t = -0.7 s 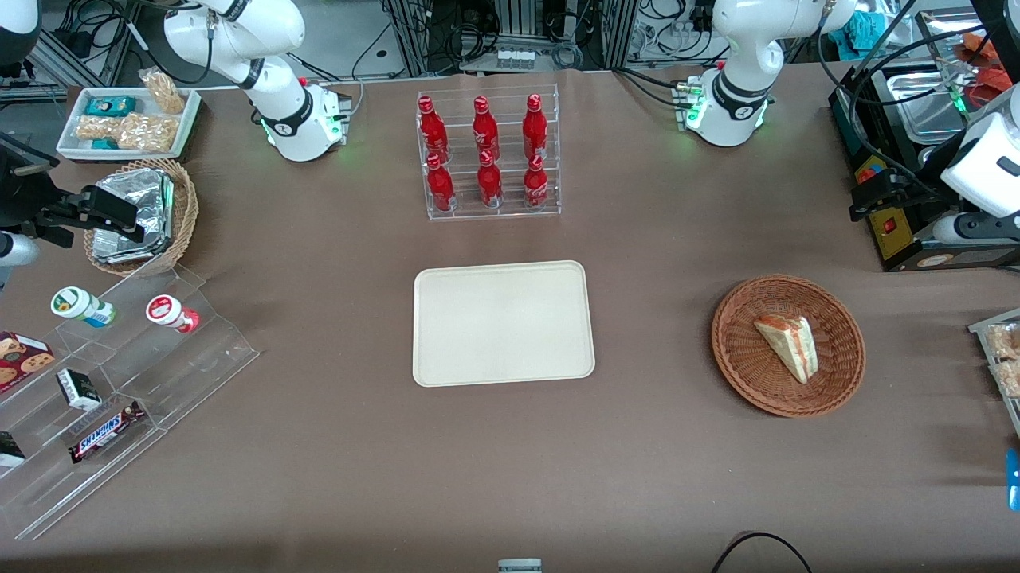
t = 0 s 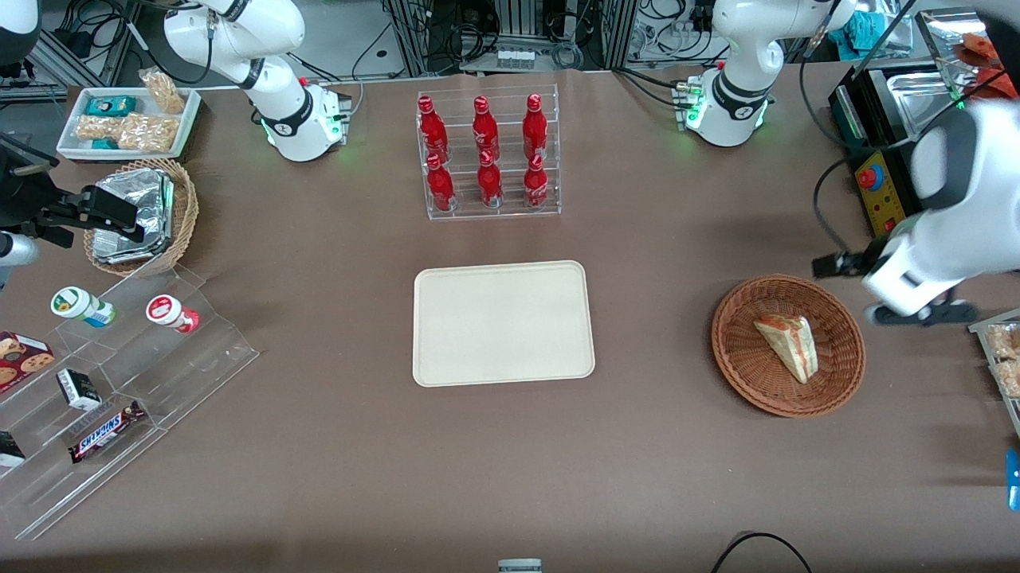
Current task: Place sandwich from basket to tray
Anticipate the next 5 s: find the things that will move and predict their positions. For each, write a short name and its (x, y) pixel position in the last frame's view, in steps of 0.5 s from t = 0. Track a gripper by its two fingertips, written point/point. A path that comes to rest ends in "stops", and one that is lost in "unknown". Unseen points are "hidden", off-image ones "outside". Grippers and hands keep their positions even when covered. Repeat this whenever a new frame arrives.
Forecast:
wrapped triangular sandwich: (789, 345) (789, 345) (789, 345) (785, 339) (729, 337) (652, 335) (580, 328) (508, 321) (494, 320) stops
gripper: (820, 273)/(876, 270) (806, 318)/(849, 304) (792, 350)/(818, 319) (774, 339)/(789, 322) (747, 317)/(754, 313) (594, 306)/(602, 305) (501, 301)/(508, 300) (489, 300)/(501, 298) (480, 304)/(507, 298) (535, 306)/(580, 290) (682, 286)/(736, 280)

